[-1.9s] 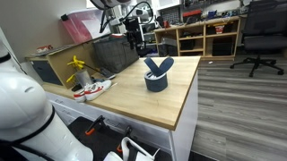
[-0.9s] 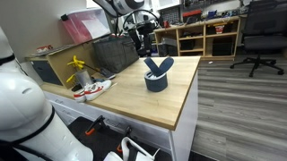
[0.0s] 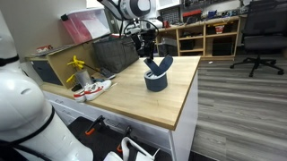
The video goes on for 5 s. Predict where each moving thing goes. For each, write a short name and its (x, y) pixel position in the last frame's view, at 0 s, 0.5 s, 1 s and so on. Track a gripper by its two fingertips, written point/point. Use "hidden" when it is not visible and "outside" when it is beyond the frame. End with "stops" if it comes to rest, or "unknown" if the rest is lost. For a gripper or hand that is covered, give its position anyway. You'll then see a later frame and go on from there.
dark blue hinged lid with ring: (158, 66) (155, 63) (154, 62) (154, 62) (154, 63) (153, 62) (153, 62) (151, 59) (150, 55) (149, 52) (148, 50)
gripper: (150, 62)/(152, 59) (151, 61)/(151, 61) (147, 61)/(147, 61) (145, 63)/(145, 62) (145, 65)/(147, 63) (146, 66)/(148, 64) (148, 68)/(148, 67) (148, 68)/(148, 67) (149, 64)/(148, 63) (148, 61)/(148, 59) (147, 58)/(147, 57)

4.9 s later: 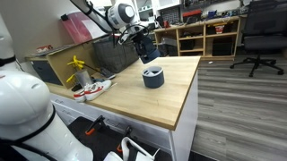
dark blue hinged lid with ring: (148, 50) (147, 49) (146, 47) (145, 46) (145, 46) (146, 47) (149, 47) (151, 49) (151, 52) (152, 56) (152, 61)
gripper: (147, 59)/(147, 58) (146, 55)/(146, 54) (144, 55)/(143, 54) (143, 55)/(143, 54) (144, 55)/(143, 54) (142, 57)/(142, 56) (144, 57)/(145, 56) (145, 61)/(146, 59) (142, 65)/(144, 63) (144, 66)/(146, 64) (144, 70)/(146, 68)

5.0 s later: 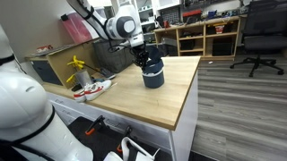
gripper: (144, 70)/(146, 68) (142, 70)/(145, 68) (142, 71)/(144, 69) (142, 71)/(145, 69) (143, 71)/(145, 69) (143, 71)/(145, 70) (143, 71)/(145, 70) (143, 72)/(145, 70) (143, 76)/(147, 72) (141, 77)/(148, 71) (145, 71)/(148, 64)

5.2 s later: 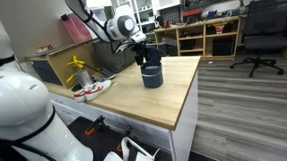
gripper: (145, 68)/(148, 61) (139, 64)/(142, 56) (133, 62)/(135, 55) (135, 56)/(139, 48) (138, 57)/(145, 49) (132, 54)/(135, 46) (136, 52)/(134, 46) (141, 51)/(134, 48) (143, 51)/(133, 50) (143, 51)/(133, 50) (144, 55)/(133, 54)

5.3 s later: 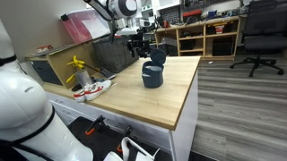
gripper: (145, 58)/(134, 57) (149, 60)/(137, 60) (152, 63)/(141, 62) (147, 65)/(142, 64) (145, 64)/(144, 64) (146, 64)/(145, 64) (148, 64)/(146, 64) (148, 65)/(146, 65) (150, 68)/(145, 68) (148, 68)/(146, 68) (146, 66)/(144, 66)

